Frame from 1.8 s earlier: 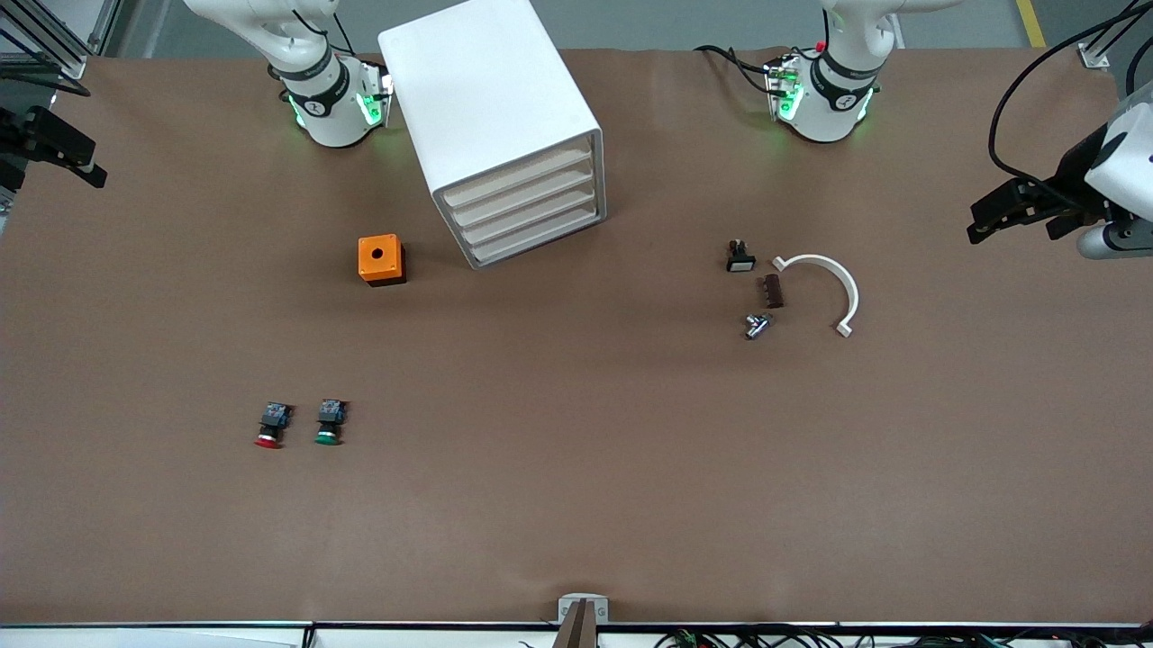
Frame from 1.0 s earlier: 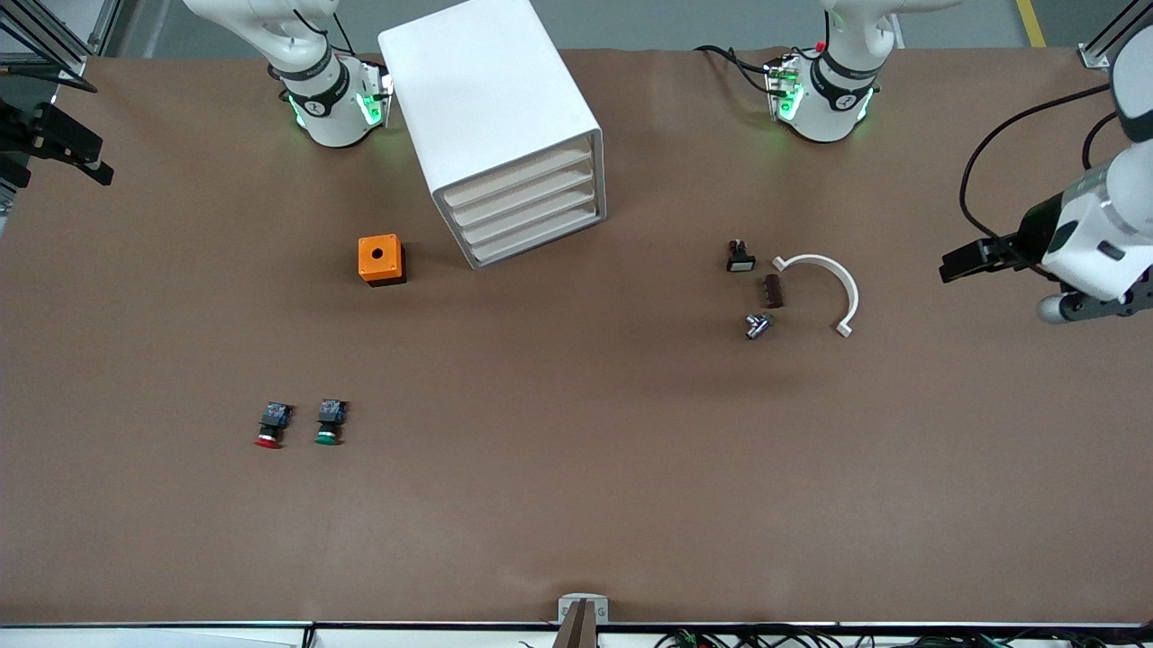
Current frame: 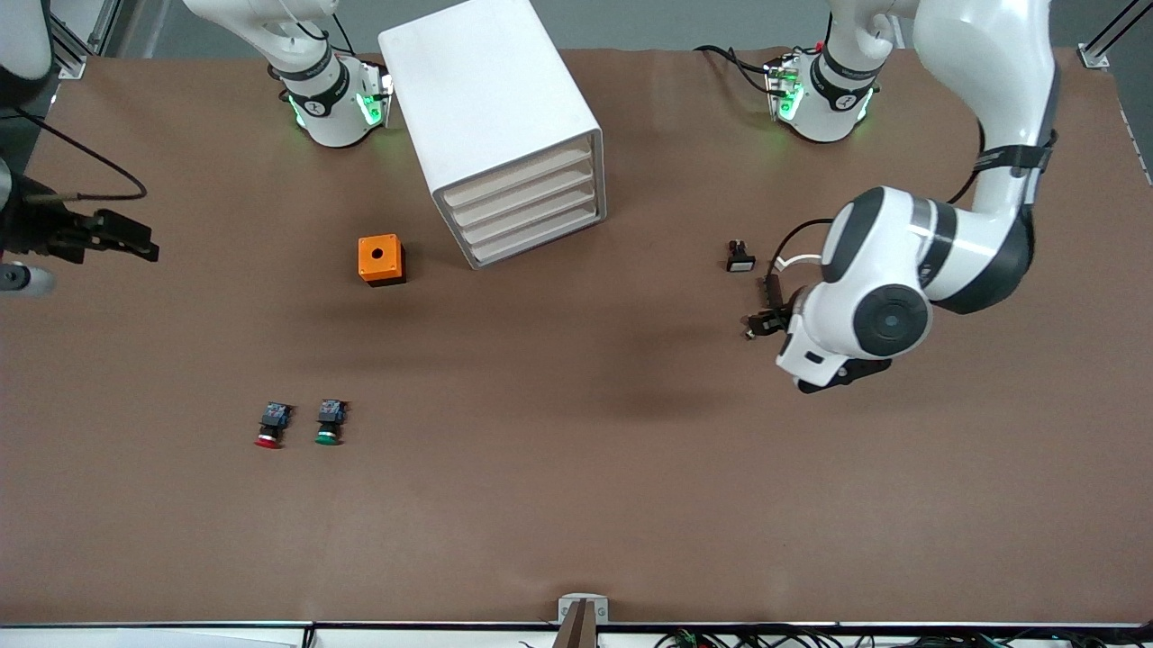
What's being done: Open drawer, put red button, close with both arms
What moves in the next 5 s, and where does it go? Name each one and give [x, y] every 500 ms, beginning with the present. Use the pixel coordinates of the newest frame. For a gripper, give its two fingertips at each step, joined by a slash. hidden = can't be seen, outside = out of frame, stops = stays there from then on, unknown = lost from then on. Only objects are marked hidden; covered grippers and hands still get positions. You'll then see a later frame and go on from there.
white cabinet drawer: [497, 146] [497, 146] [497, 146] [497, 146] [497, 146] [497, 146] [497, 146] [497, 146] [497, 147] [502, 156] [512, 177]
robot's left gripper: [763, 317]/[817, 299] [679, 310]/[721, 275] [621, 288]/[641, 240] [580, 249]/[593, 203] [571, 245]/[574, 206] [556, 212]/[559, 189] [559, 208]/[561, 186] [549, 182]/[550, 161] [550, 170]/[551, 162] [558, 180]/[558, 176] [573, 205]/[573, 202]
robot's right gripper: [85, 256]/[154, 254] [104, 303]/[168, 305] [175, 368]/[228, 374] [196, 401]/[245, 408] [231, 418]/[275, 427] [247, 418]/[291, 425] [250, 415]/[293, 423] [256, 416]/[289, 422] stops

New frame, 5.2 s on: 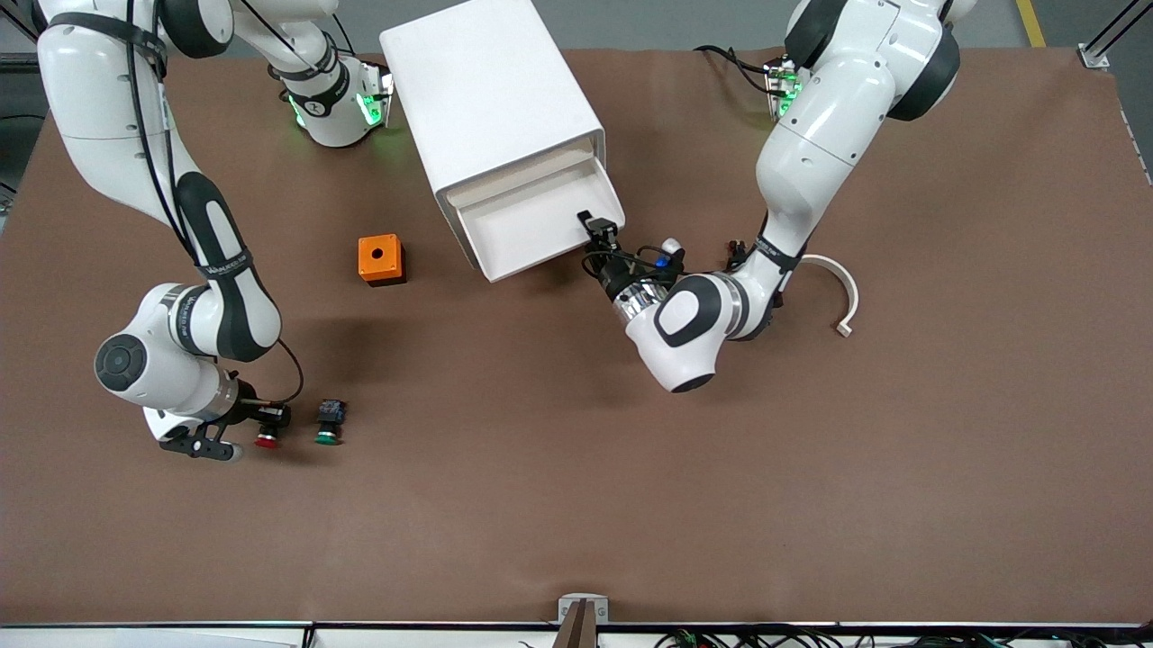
red push button: [272, 425] [272, 425] [271, 412] [308, 386] [373, 356] [438, 326] [508, 273] [537, 246] [548, 227] stops
white cabinet drawer: [517, 187] [527, 206] [533, 216] stops
robot's left gripper: [580, 216]/[580, 213] [593, 239]/[593, 235] [599, 250]/[600, 243] [594, 272]/[602, 246] [591, 300]/[619, 256] [615, 320]/[652, 280] [652, 351]/[692, 314] [666, 358]/[709, 324] [633, 353]/[680, 328] [634, 354]/[681, 328] [627, 367]/[669, 336]
robot's right gripper: [265, 417]/[284, 420] [265, 417]/[284, 420] [260, 408]/[278, 413] [291, 369]/[311, 379] [391, 345]/[409, 358] [442, 310]/[459, 326] [510, 260]/[527, 276] [538, 232]/[553, 249] [549, 212]/[563, 229] stops

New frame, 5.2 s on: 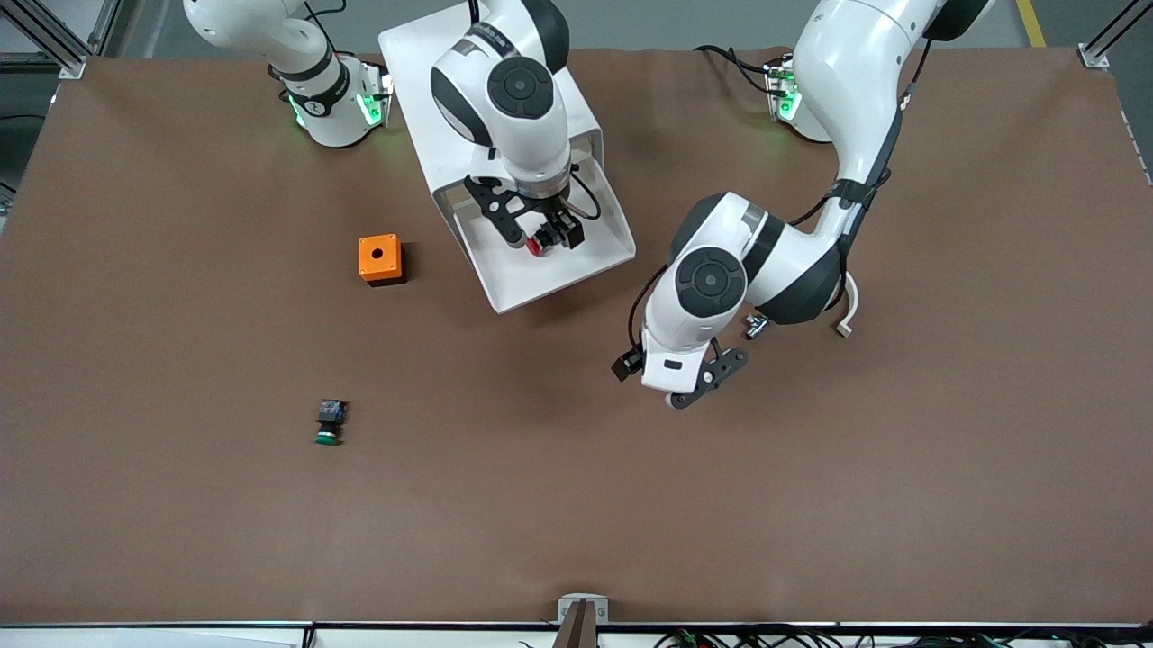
red push button: [548, 236] [548, 236] [548, 236] [548, 236] [539, 220] [531, 207] hidden hidden hidden hidden hidden
white cabinet drawer: [533, 218] [533, 218] [533, 218] [533, 217] [524, 201] [514, 182] [502, 156] [497, 146] stops
robot's left gripper: [628, 368]/[671, 338] [604, 350]/[649, 323] [578, 328]/[624, 305] [562, 311]/[608, 291] [542, 293]/[589, 275] [521, 269]/[567, 253] [504, 247]/[550, 231] [491, 229]/[537, 214] [487, 223]/[532, 207] [488, 228]/[533, 212] [517, 280]/[562, 256]
robot's right gripper: [537, 205]/[566, 240] [443, 219]/[485, 259] [279, 237]/[330, 270] [172, 246]/[232, 265] [70, 258]/[138, 258] [17, 260]/[90, 261] outside/[60, 225] outside/[67, 201] [1, 225]/[76, 222] [26, 225]/[101, 220] [62, 216]/[140, 216]

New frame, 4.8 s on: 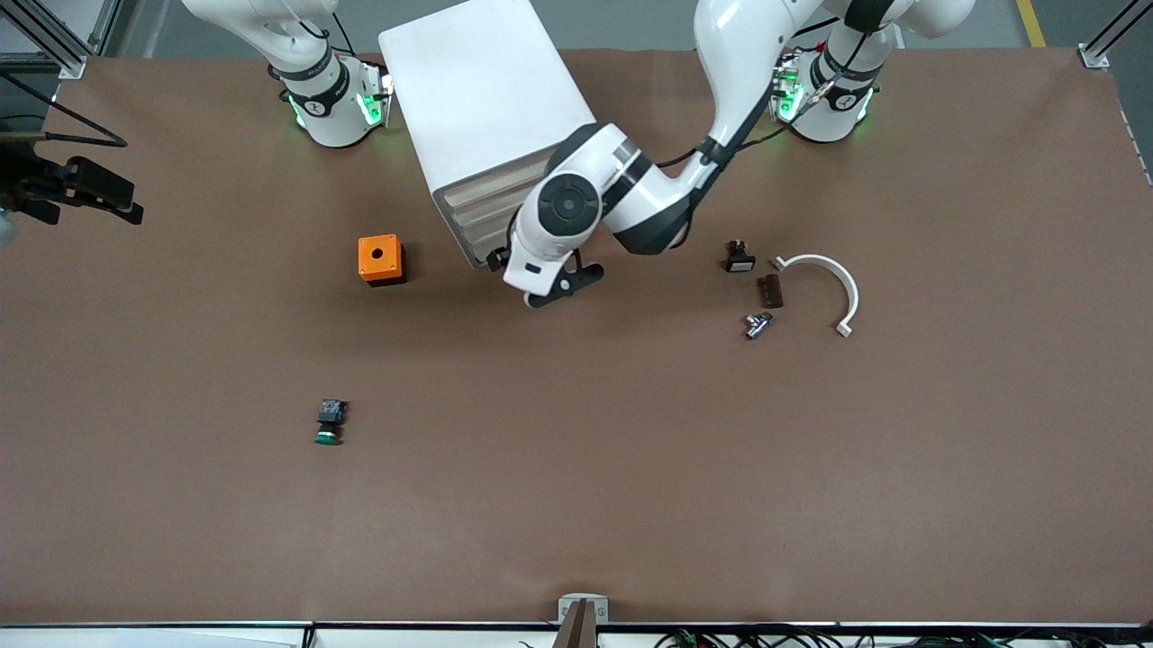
robot's left gripper: [504, 261]/[549, 241] [542, 307]/[586, 279] [564, 328]/[606, 297] [592, 346]/[633, 313] [713, 296]/[767, 274] [819, 248]/[882, 236] [875, 254]/[938, 245] [901, 255]/[962, 250] [943, 260]/[1010, 255] [982, 234]/[1054, 228] [982, 228]/[1054, 222]
robot's right gripper: [61, 217]/[138, 217] [56, 216]/[134, 217] [56, 217]/[132, 218] [34, 214]/[111, 220] [10, 223]/[88, 230] [9, 226]/[87, 233] [1, 225]/[77, 233] [6, 226]/[81, 235] [3, 235]/[79, 243] stops

